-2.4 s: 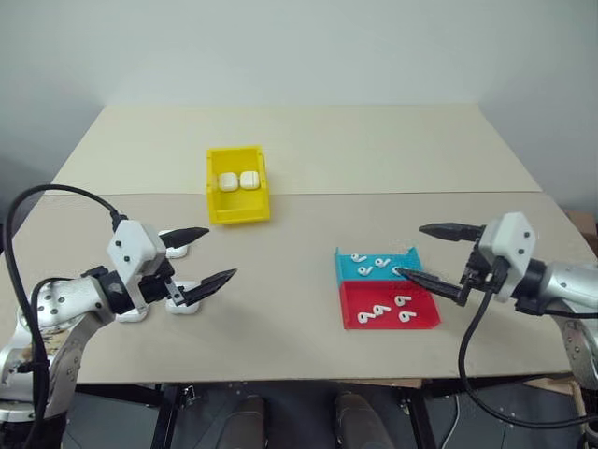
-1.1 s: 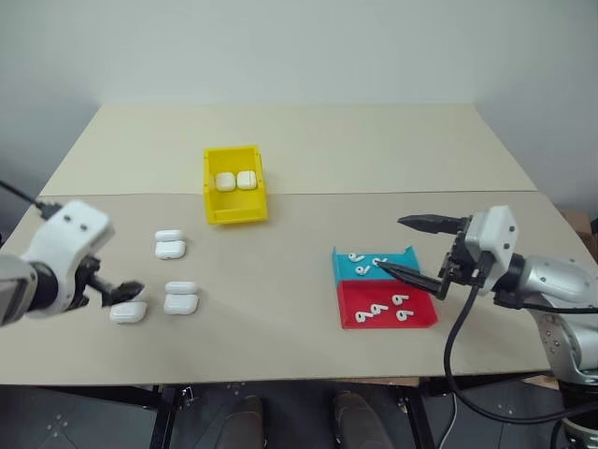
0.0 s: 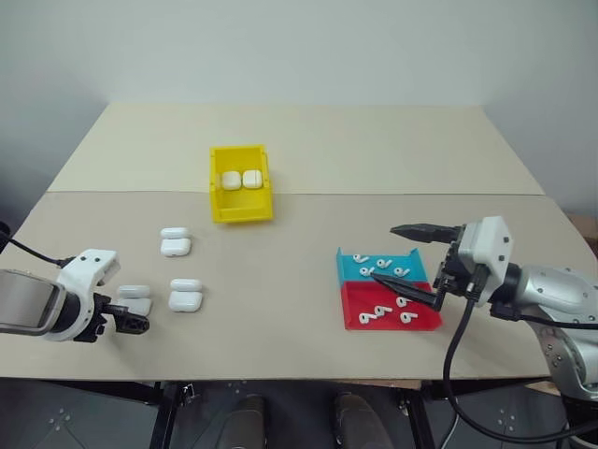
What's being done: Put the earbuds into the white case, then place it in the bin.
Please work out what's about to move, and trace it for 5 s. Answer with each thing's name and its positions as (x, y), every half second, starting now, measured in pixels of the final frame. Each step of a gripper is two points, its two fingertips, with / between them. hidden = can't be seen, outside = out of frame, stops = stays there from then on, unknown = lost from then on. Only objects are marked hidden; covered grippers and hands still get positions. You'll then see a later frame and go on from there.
white earbud case: (134, 303) (134, 303) (135, 298) (178, 209) (279, 162) (309, 206) (322, 223) stops
left gripper: (110, 300)/(149, 326) (126, 291)/(160, 315) (127, 291)/(154, 309) (172, 212)/(201, 221) (277, 166)/(301, 189) (304, 200)/(324, 242) (318, 216)/(338, 262) stops
right gripper: (390, 230)/(370, 274) (390, 228)/(370, 272) (391, 227)/(370, 271) (397, 228)/(377, 272) (400, 253)/(396, 301) (411, 280)/(407, 318) (411, 300)/(409, 334) (410, 307)/(409, 337) (408, 309)/(407, 333) (406, 311)/(405, 329) (404, 313)/(403, 325)

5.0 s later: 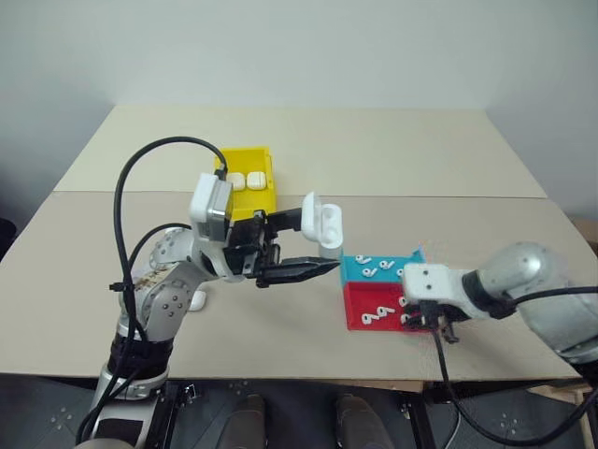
white earbud case: (323, 224) (327, 217) (333, 209) (336, 205) (331, 204) (327, 207) (323, 211) stops
white earbud: (408, 319) (376, 261) (352, 216) (338, 190) (336, 193) (332, 197) (328, 200) stops
left gripper: (318, 216)/(341, 262) (321, 210)/(344, 253) (328, 204)/(349, 245) (332, 200)/(350, 240) (326, 199)/(346, 239) (322, 203)/(343, 241) (319, 206)/(341, 243) stops
right gripper: (404, 313)/(403, 325) (374, 250)/(371, 264) (354, 201)/(347, 213) (347, 165)/(336, 180) (378, 129)/(354, 161) (382, 176)/(377, 212) (385, 238)/(396, 264) (394, 258)/(403, 274) (395, 262)/(402, 275) stops

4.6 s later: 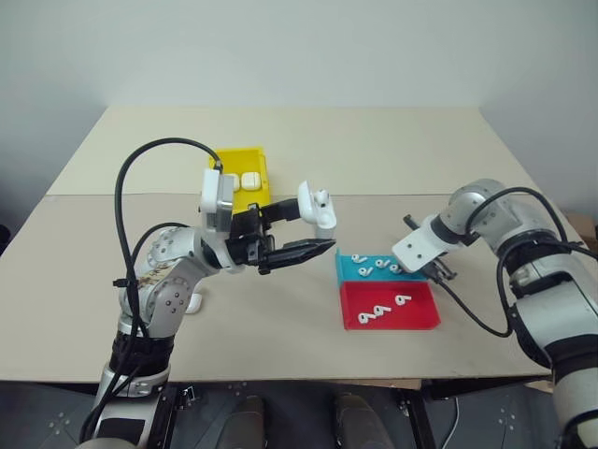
white earbud: (397, 269) (392, 270) (390, 270) (389, 272) (388, 273) (387, 273) (389, 275) (386, 274) (385, 274) hidden (411, 241)
right gripper: (394, 263)/(400, 272) (392, 265)/(400, 278) (387, 259)/(392, 274) (386, 259)/(393, 274) (386, 265)/(394, 280) (383, 265)/(392, 280) (381, 266)/(395, 281) (378, 268)/(393, 281) (379, 270)/(390, 279) (386, 268)/(393, 275) (407, 235)/(410, 246)

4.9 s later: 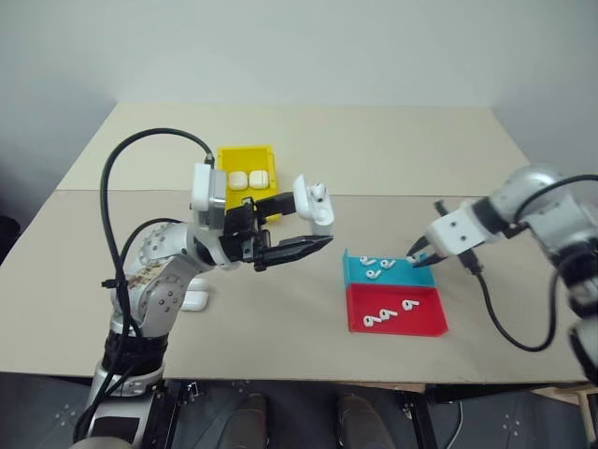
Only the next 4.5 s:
white earbud case: (315, 205) (329, 204) (330, 206) (332, 208) (339, 213) (356, 222) (340, 200) (236, 129) hidden (237, 199)
white earbud: (319, 193) (335, 194) (336, 196) (338, 198) (345, 203) hidden hidden hidden hidden hidden
white earbud: (414, 259) (400, 168) (375, 188) (351, 208) (347, 219) hidden hidden hidden hidden hidden
left gripper: (310, 198)/(334, 238) (324, 199)/(345, 239) (327, 202)/(346, 240) (329, 205)/(346, 242) (335, 209)/(352, 245) (346, 212)/(366, 248) (330, 191)/(351, 222) (222, 134)/(252, 134) (219, 184)/(258, 182) (221, 177)/(255, 200)
right gripper: (407, 254)/(412, 266) (404, 156)/(400, 166) (375, 176)/(371, 192) (347, 195)/(343, 217) (351, 215)/(350, 226) (325, 217)/(326, 222) (344, 189)/(345, 193) (334, 196)/(334, 199) (329, 195)/(329, 198) (336, 218)/(337, 221)

